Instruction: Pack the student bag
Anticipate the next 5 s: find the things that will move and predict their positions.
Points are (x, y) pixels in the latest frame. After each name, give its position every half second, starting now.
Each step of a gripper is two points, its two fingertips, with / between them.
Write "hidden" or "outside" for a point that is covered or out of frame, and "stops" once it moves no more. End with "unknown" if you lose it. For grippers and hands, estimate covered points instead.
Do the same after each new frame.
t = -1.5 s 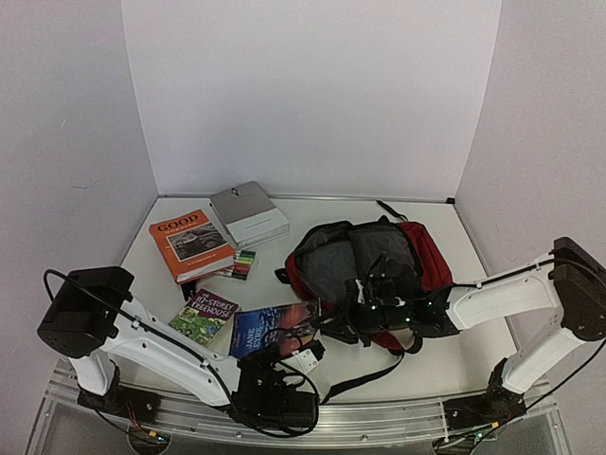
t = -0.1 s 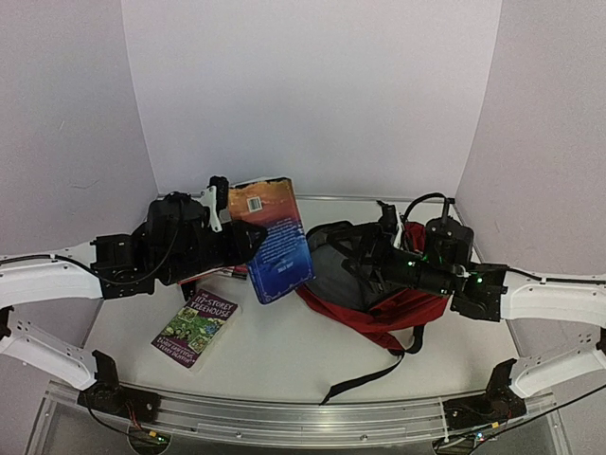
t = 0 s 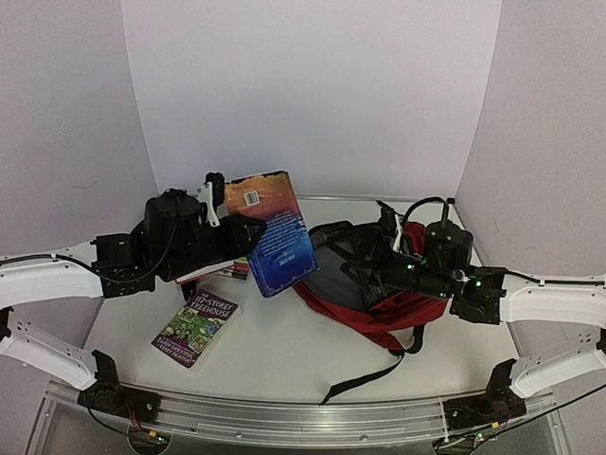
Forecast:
blue and orange Jane Eyre book: (271, 233) (274, 222) (277, 211) (280, 204) (290, 222) (311, 234) (307, 226) (290, 232) (284, 243) (265, 262) (250, 268)
left gripper: (266, 225)/(261, 222) (266, 215)/(261, 215) (266, 205)/(261, 207) (266, 197)/(260, 205) (261, 207)/(251, 234) (251, 221)/(238, 249) (253, 225)/(243, 252) (253, 224)/(248, 234) (252, 232)/(247, 236) (237, 252)/(233, 255) (225, 258)/(220, 262)
right gripper: (327, 241)/(341, 267) (318, 232)/(332, 261) (310, 223)/(323, 254) (303, 217)/(315, 247) (310, 231)/(317, 238) (333, 234)/(338, 239) (337, 223)/(342, 228) (324, 228)/(329, 232) (318, 231)/(330, 249) (333, 238)/(344, 252) (349, 267)/(358, 272)

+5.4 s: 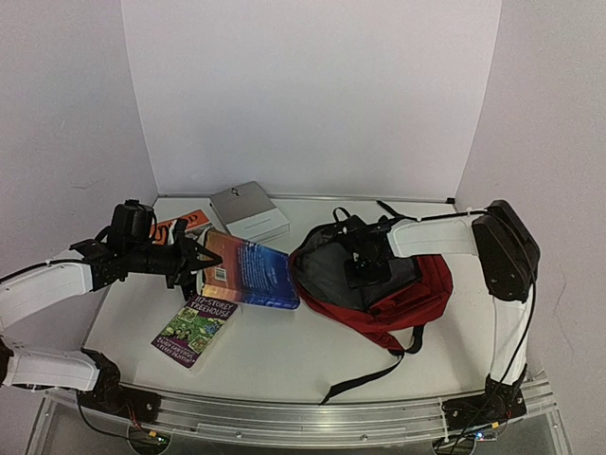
blue and orange Jane Eyre book: (248, 269) (248, 270) (248, 270) (268, 265) (282, 250) (298, 257) (321, 260) (340, 263) (345, 273) (343, 282) (345, 282)
red backpack with grey lining: (370, 278) (368, 276) (365, 275) (342, 276) (337, 280) stops
left gripper: (223, 260)/(218, 264) (223, 259)/(218, 263) (223, 259)/(218, 263) (244, 252)/(240, 256) (258, 239)/(254, 242) (274, 247)/(269, 251) (300, 249)/(296, 253) (322, 253)/(317, 256) (324, 264)/(319, 268) (319, 271)/(314, 277) (327, 271)/(322, 274)
right gripper: (349, 284)/(357, 286) (351, 274)/(358, 276) (352, 264)/(359, 266) (351, 249)/(357, 253) (349, 250)/(354, 253) (347, 243)/(351, 247) stops

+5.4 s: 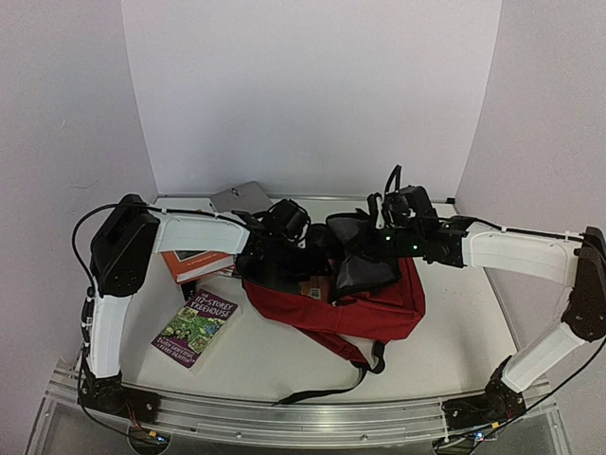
blue and orange Jane Eyre book: (345, 282) (351, 282) (358, 282) (364, 282) (368, 282) stops
orange Good Morning book: (191, 246) (191, 246) (191, 246) (191, 246) (191, 246) (191, 246) (191, 246) (192, 244) (194, 242) (196, 244) (201, 255)
left gripper: (332, 273)/(328, 275) (330, 276)/(324, 280) (325, 276)/(316, 283) (289, 247)/(270, 260) (252, 223)/(225, 242) (210, 233)/(190, 258) (175, 243)/(162, 272) (179, 247)/(167, 271) (180, 249)/(170, 267) (175, 246)/(168, 258) (176, 245)/(166, 256)
right gripper: (347, 247)/(351, 251) (347, 247)/(352, 251) (350, 248)/(354, 251) (361, 249)/(365, 253) (371, 251)/(375, 254) (376, 253)/(379, 257) (380, 256)/(384, 259) stops

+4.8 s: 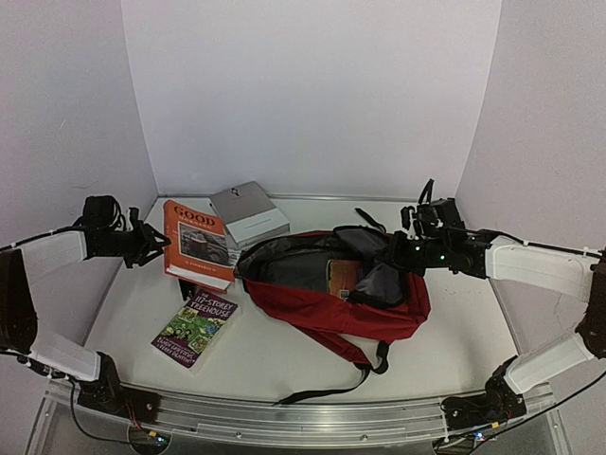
orange Good Morning book: (197, 246) (202, 257) (202, 257) (203, 256) (204, 255) (203, 249) (189, 246) (168, 268) (175, 283) (182, 290) (183, 287)
left gripper: (170, 242)/(165, 251) (177, 246)/(166, 260) (174, 245)/(163, 266) (177, 239)/(167, 260) (182, 233)/(173, 252) (180, 226)/(173, 236) (169, 215)/(162, 224) (158, 229)/(148, 233) (174, 244)/(160, 247) (191, 257)/(170, 260) (188, 264)/(166, 264)

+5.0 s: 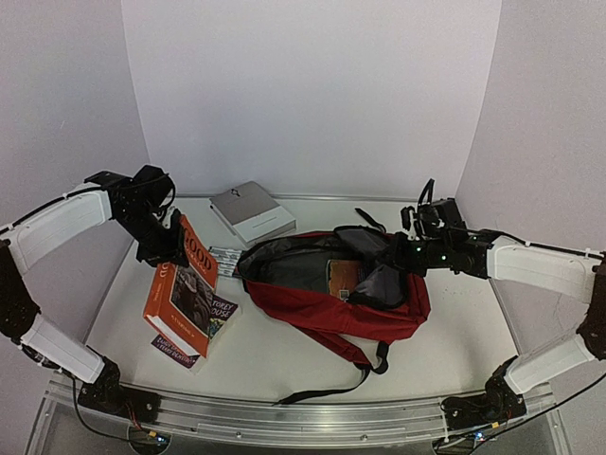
orange Good Morning book: (183, 287) (219, 245) (262, 257) (285, 277) (291, 287) (290, 288) (290, 288) (290, 290) (290, 291) (295, 285) (298, 280)
left gripper: (187, 264)/(166, 264) (220, 218)/(207, 224) (269, 231)/(259, 235) (297, 251)/(287, 254) (311, 251)/(299, 259) (285, 212)/(259, 217) (241, 247)/(214, 269) (241, 273)/(216, 301) (256, 296)/(235, 319) (267, 301)/(252, 317) (269, 298)/(257, 308)
right gripper: (383, 255)/(386, 259) (380, 254)/(384, 258) (373, 252)/(377, 255) (371, 251)/(375, 255) (371, 252)/(375, 256) (371, 252)/(375, 256) (369, 253)/(373, 257) (366, 255)/(369, 258) stops

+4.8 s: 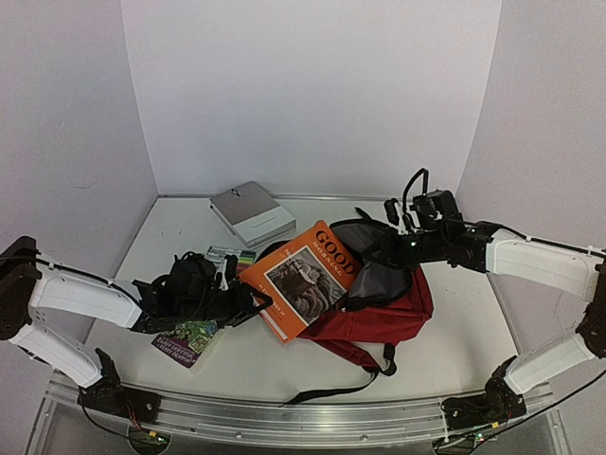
red backpack with grey lining: (347, 286) (349, 284) (348, 285) (348, 285) (350, 282) (330, 281) stops
orange Good Morning book: (300, 281) (295, 279) (303, 272) (307, 269) (303, 269) (314, 269) (331, 264) (340, 266) (340, 270) (341, 271) (349, 270)
left gripper: (273, 301)/(260, 312) (262, 292)/(251, 301) (269, 280)/(259, 289) (272, 273)/(262, 282) (267, 274)/(257, 283) (277, 273)/(267, 281) (293, 264)/(283, 271) (304, 264)/(294, 270) (299, 251)/(284, 263) (301, 264)/(287, 273) (315, 286)/(306, 288)
right gripper: (364, 253)/(367, 257) (362, 247)/(366, 251) (359, 243)/(363, 247) (362, 240)/(365, 244) (362, 235)/(366, 238) (337, 238)/(341, 242) (326, 244)/(330, 248) (328, 245)/(332, 249) (339, 242)/(343, 246) (344, 242)/(348, 246) (346, 242)/(350, 246)

